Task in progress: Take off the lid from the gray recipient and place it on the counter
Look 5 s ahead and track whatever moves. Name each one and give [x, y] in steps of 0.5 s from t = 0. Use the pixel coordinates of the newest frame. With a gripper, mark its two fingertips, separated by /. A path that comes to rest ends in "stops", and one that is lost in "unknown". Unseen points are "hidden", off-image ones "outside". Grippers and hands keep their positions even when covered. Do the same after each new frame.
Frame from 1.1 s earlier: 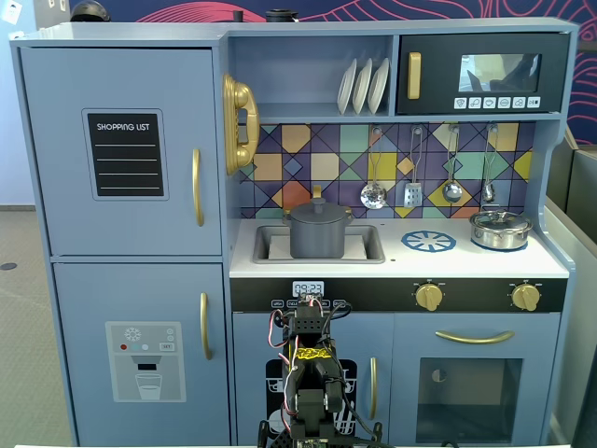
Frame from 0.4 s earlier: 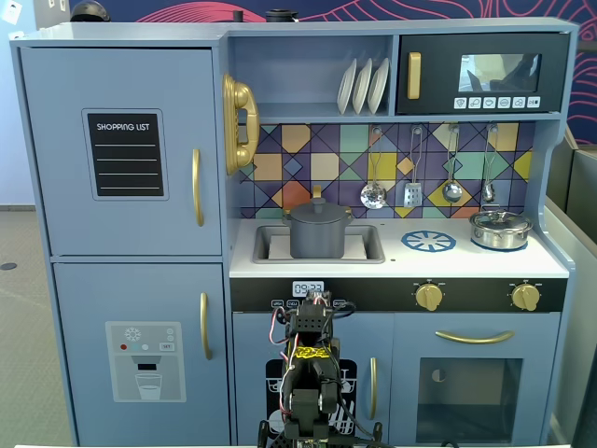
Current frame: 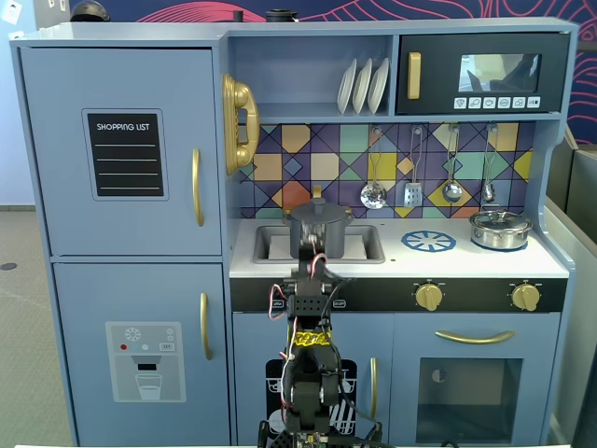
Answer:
gray pot lid: [318, 212] [318, 212] [318, 212] [318, 212] [318, 208] [337, 207] [385, 210] [414, 225] [420, 241] [420, 251] [419, 251]
black robot gripper: [308, 264]/[315, 264] [306, 219]/[322, 219] [310, 205]/[330, 205] [312, 205]/[328, 205] [312, 201]/[326, 201] [331, 199]/[343, 199] [378, 203]/[390, 202] [407, 218]/[419, 217] [414, 233]/[426, 233] [413, 243]/[425, 243] [412, 244]/[426, 244]

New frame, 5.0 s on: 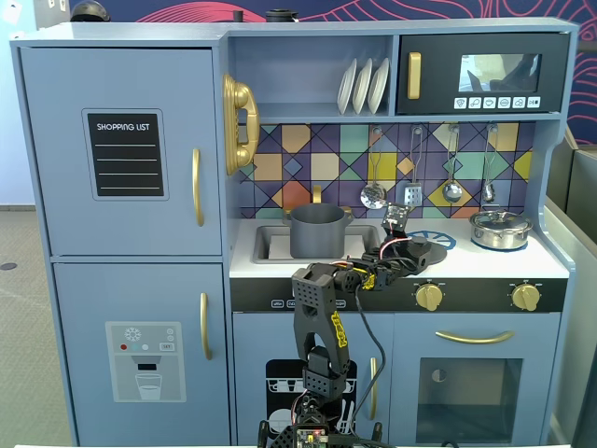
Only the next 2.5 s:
black robot gripper: [412, 244]/[426, 244] [413, 245]/[439, 248] [369, 237]/[392, 240] [329, 245]/[346, 248] [307, 309]/[317, 309] [307, 329]/[314, 329]

